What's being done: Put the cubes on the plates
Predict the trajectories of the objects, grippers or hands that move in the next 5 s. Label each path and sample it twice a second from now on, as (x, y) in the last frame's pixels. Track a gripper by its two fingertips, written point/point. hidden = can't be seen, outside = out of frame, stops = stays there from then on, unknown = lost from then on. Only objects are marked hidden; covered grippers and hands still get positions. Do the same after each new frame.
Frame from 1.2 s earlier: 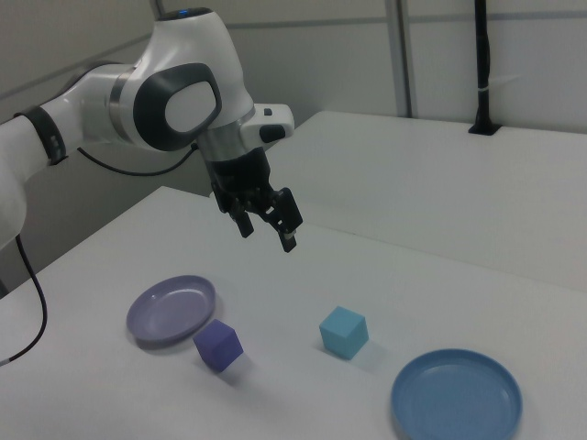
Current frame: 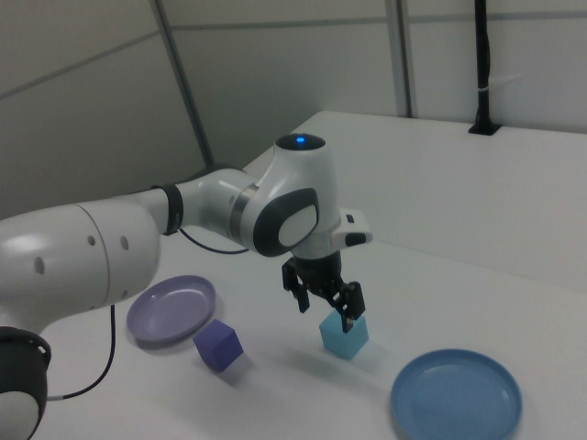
light blue cube: (344, 333) (354, 325) (364, 316) (380, 320) (419, 365) (444, 395) stops
gripper: (346, 327)/(306, 310) (357, 348)/(321, 330) (355, 349)/(331, 337) (389, 336)/(364, 321) (447, 409)/(419, 387) (452, 417)/(422, 393) (473, 379)/(430, 346) (347, 325)/(308, 302) (229, 325)/(194, 311) (236, 355)/(205, 342) (235, 340)/(204, 327)

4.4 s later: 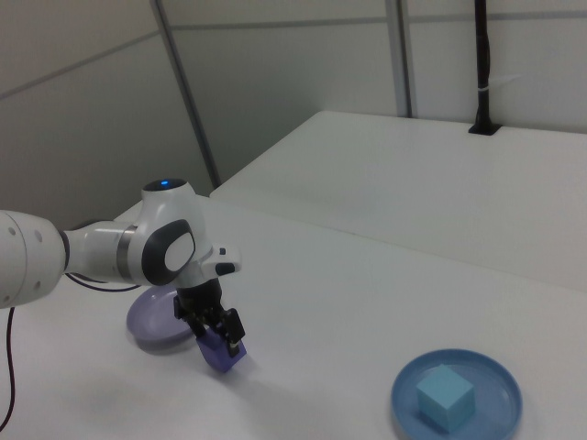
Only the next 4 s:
purple cube: (221, 347) (222, 347) (224, 347) (217, 321) (211, 295) (201, 289) (188, 296) (182, 300) (182, 300)
gripper: (234, 354)/(203, 341) (236, 344)/(205, 331) (233, 344)/(202, 331) (232, 350)/(205, 339) (234, 319)/(214, 312) (168, 281)/(149, 278) (170, 292)/(151, 288) (171, 275)/(142, 270) (175, 247)/(145, 238)

